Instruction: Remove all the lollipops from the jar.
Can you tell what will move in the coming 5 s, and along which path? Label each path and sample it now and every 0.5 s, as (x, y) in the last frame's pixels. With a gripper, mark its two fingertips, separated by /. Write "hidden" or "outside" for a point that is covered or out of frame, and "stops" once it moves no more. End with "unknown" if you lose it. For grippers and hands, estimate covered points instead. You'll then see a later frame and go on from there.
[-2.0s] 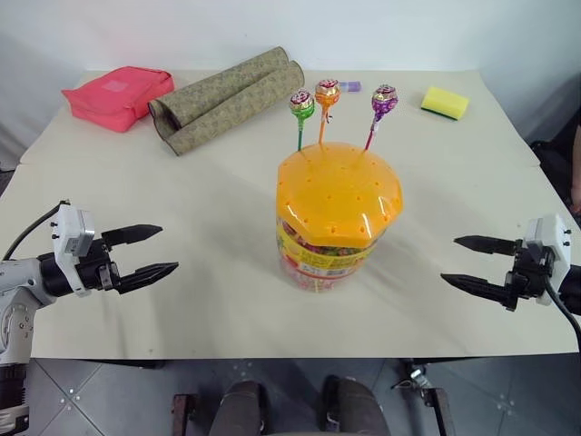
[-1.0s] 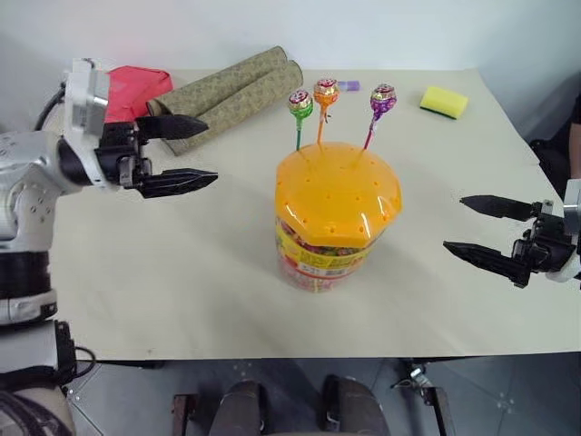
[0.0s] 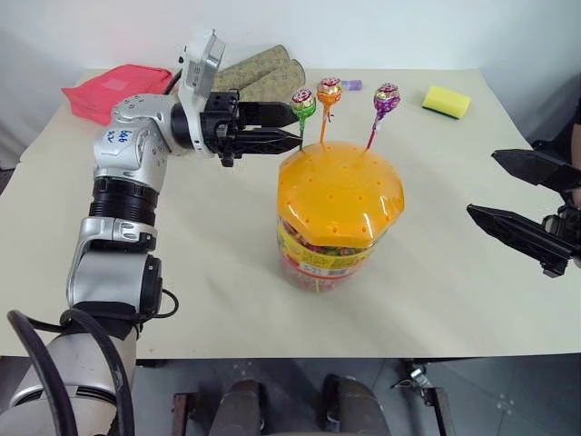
green lollipop: (301, 114) (306, 75) (261, 98) (188, 193) (167, 218) (160, 212) (153, 206) hidden hidden hidden (153, 206)
orange lollipop: (329, 104) (329, 104) (329, 104) (329, 104) (329, 104) (329, 104) (329, 104) (329, 104) (329, 104) (338, 80) (280, 51)
left gripper: (301, 115)/(303, 141) (305, 81)/(310, 93) (261, 105)/(266, 111) (189, 197)/(191, 200) (186, 198)/(193, 208) (208, 154)/(222, 177) (231, 111)/(251, 145) (321, 93)/(327, 134) (333, 80)/(350, 107) (350, 80)/(352, 86) (290, 50)/(292, 55)
right gripper: (491, 154)/(467, 207) (495, 151)/(469, 204) (496, 163)/(474, 214) (493, 182)/(477, 233) (495, 176)/(480, 225) (502, 161)/(485, 211) (509, 147)/(490, 196) (511, 149)/(488, 199) (525, 151)/(497, 199) (522, 149)/(497, 203) (496, 160)/(480, 218)

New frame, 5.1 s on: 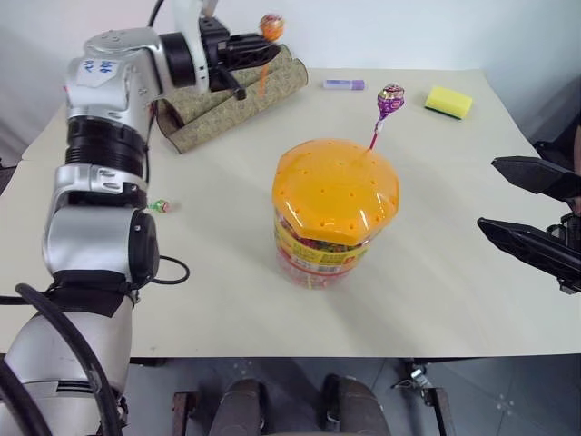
orange lollipop: (269, 45) (205, 162) (163, 256) stops
purple lollipop: (385, 110) (385, 110) (385, 110) (385, 110) (385, 110) (385, 110) (384, 109) (379, 103) (391, 91) (450, 109) (491, 155)
left gripper: (278, 44)/(281, 49) (212, 159)/(215, 163) (172, 253)/(175, 256) (179, 254)/(186, 259) (170, 200)/(199, 222) (195, 147)/(207, 186) (199, 130)/(195, 181) (185, 121)/(182, 176) (180, 118)/(178, 175) (189, 129)/(185, 184) (199, 143)/(194, 194)
right gripper: (491, 163)/(477, 221) (467, 173)/(460, 230) (449, 180)/(448, 235) (449, 175)/(448, 230) (459, 169)/(455, 222) (433, 145)/(422, 194) (395, 125)/(383, 167) (371, 112)/(365, 131) (371, 92)/(368, 98) (430, 110)/(427, 115) (473, 156)/(470, 160)

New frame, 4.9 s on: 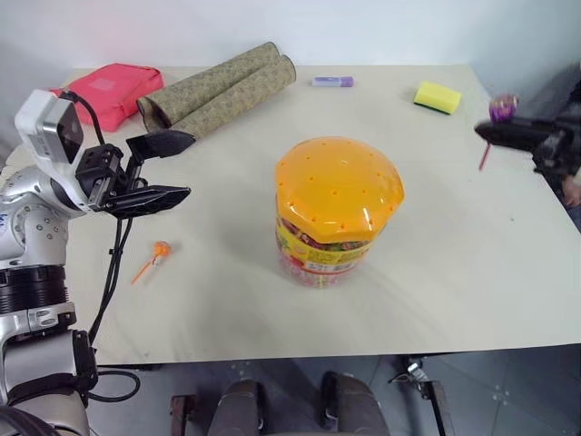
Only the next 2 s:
purple lollipop: (497, 124) (475, 226) (462, 233) (436, 208) (428, 207)
left gripper: (196, 138)/(191, 191) (204, 159)/(200, 205) (197, 169)/(198, 213) (186, 170)/(197, 207) (165, 180)/(178, 215)
right gripper: (477, 125)/(474, 129) (462, 224)/(459, 227) (461, 237)/(452, 242) (473, 231)/(446, 251) (458, 234)/(448, 276)

